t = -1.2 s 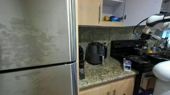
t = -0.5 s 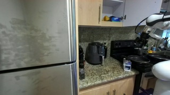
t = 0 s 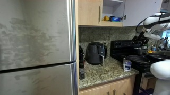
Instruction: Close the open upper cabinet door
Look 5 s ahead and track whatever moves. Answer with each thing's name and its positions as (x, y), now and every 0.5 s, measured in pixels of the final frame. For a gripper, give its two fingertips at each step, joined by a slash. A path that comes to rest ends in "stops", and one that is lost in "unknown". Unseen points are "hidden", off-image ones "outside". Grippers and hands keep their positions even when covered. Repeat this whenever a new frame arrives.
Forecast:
light wood cabinet door with metal handle: (142, 12) (142, 12) (142, 12) (142, 12) (142, 12) (142, 12) (142, 12) (142, 12) (138, 12) (134, 12) (126, 12)
gripper: (140, 46)/(133, 45) (153, 45)/(143, 43) (164, 42)/(154, 40) (161, 36)/(152, 33) (161, 35)/(153, 31) outside/(165, 32) outside (168, 20)/(164, 14) (156, 18)/(153, 11) (141, 21)/(139, 14) (132, 24)/(129, 16)

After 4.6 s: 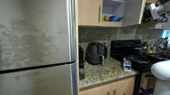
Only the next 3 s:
light wood cabinet door with metal handle: (134, 12) (124, 12) (119, 12) (118, 12) (116, 12) (115, 12) (114, 12)
gripper: (139, 22)/(137, 15) (130, 23)/(126, 16) (119, 24)/(115, 18) (118, 24)/(114, 18) (111, 22)/(108, 16) (107, 22)/(104, 17) (110, 26)/(105, 22)

